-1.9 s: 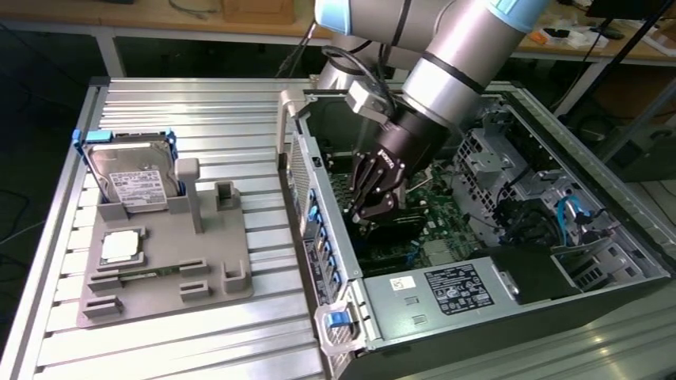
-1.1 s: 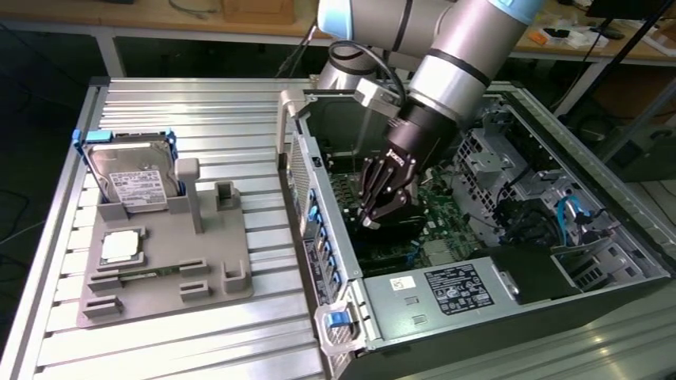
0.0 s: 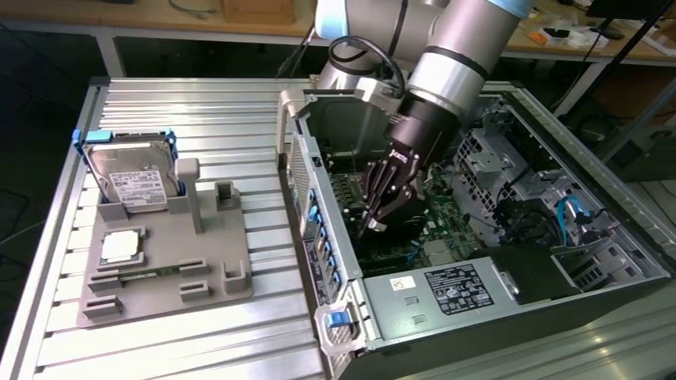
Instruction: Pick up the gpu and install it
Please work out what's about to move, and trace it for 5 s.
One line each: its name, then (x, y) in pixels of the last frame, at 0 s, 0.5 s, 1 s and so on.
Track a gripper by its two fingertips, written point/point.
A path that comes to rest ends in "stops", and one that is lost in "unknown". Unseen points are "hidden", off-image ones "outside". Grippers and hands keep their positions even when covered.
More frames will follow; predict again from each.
gripper: (361, 243)/(361, 243) (364, 244)/(364, 245) (359, 238)/(359, 238) (355, 232)/(355, 232) (351, 225)/(351, 225) (350, 221)/(350, 221) (351, 217)/(351, 217) (355, 221)/(355, 222) stops

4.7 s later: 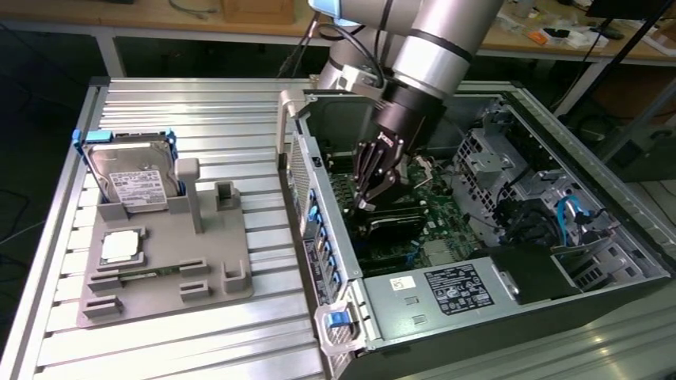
gripper: (353, 221)/(353, 221) (362, 222)/(362, 222) (369, 222)/(369, 222) (370, 221)/(370, 221) (368, 218)/(368, 218) (360, 217)/(360, 217) (352, 219)/(352, 219) (353, 221)/(353, 221) (355, 223)/(355, 223) (356, 224)/(356, 224) (353, 219)/(353, 219)

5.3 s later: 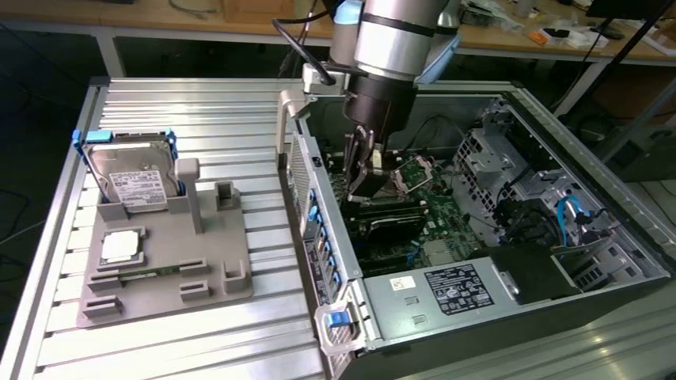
gripper: (350, 215)/(350, 215) (346, 208)/(346, 208) (341, 201)/(341, 201) (338, 199)/(338, 199) (339, 200)/(339, 200) (341, 200)/(341, 201) stops

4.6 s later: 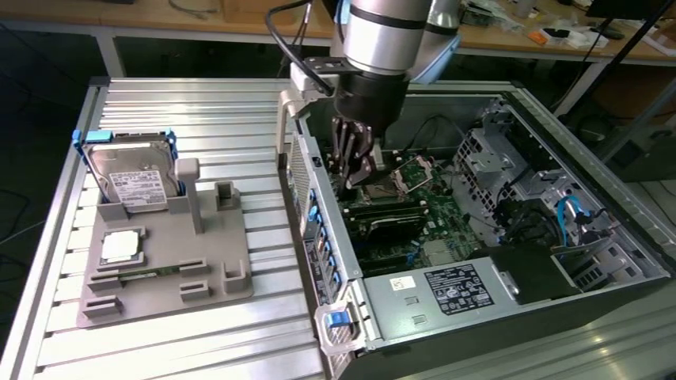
gripper: (347, 197)/(347, 197) (346, 199)/(346, 199) (348, 204)/(348, 204) (344, 206)/(344, 206) (342, 207)/(342, 207) (341, 209)/(341, 209) stops

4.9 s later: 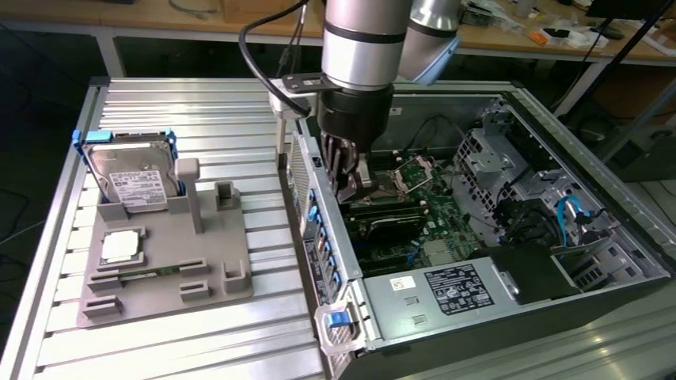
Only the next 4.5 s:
gripper: (339, 212)/(339, 212) (338, 215)/(338, 215) (339, 213)/(339, 213) (340, 208)/(341, 208) (343, 207)/(343, 207) (352, 206)/(352, 206) (361, 205)/(361, 205) (369, 205)/(369, 205) stops

